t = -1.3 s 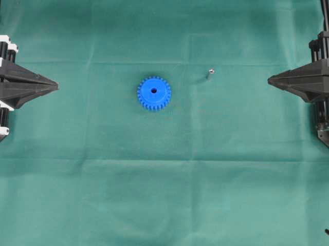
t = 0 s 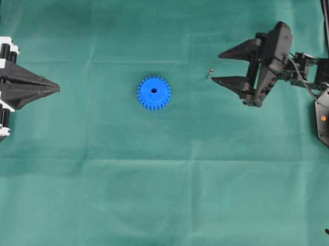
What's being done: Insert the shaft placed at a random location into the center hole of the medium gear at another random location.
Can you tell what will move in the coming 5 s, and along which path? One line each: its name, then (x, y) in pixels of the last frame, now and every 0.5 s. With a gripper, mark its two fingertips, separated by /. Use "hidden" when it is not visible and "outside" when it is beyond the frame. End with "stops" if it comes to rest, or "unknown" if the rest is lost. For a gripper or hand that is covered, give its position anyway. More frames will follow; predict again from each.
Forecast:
small metal shaft: (210, 74) (210, 74) (210, 73) (204, 73) (196, 73) (189, 73) (177, 77) (165, 83) (154, 87) (153, 86) (152, 86)
robot's right gripper: (209, 79)/(217, 53) (204, 81)/(211, 58) (207, 71)/(208, 67) (207, 69)/(208, 65) (210, 63)/(212, 58) (195, 69)/(196, 64) (154, 82)/(155, 77) (152, 84)/(153, 79) (150, 86)/(151, 82) (150, 82)/(151, 78) (146, 85)/(147, 80)

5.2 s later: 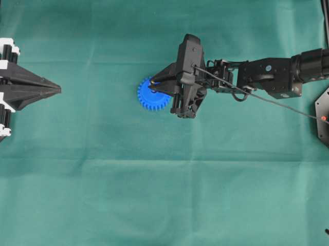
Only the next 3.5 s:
robot's right gripper: (146, 84)/(147, 80) (147, 81)/(148, 77) (149, 83)/(149, 78) (148, 83)/(149, 78) (149, 86)/(149, 82) (149, 89)/(150, 85) (149, 89)/(149, 85) (146, 99)/(150, 74)

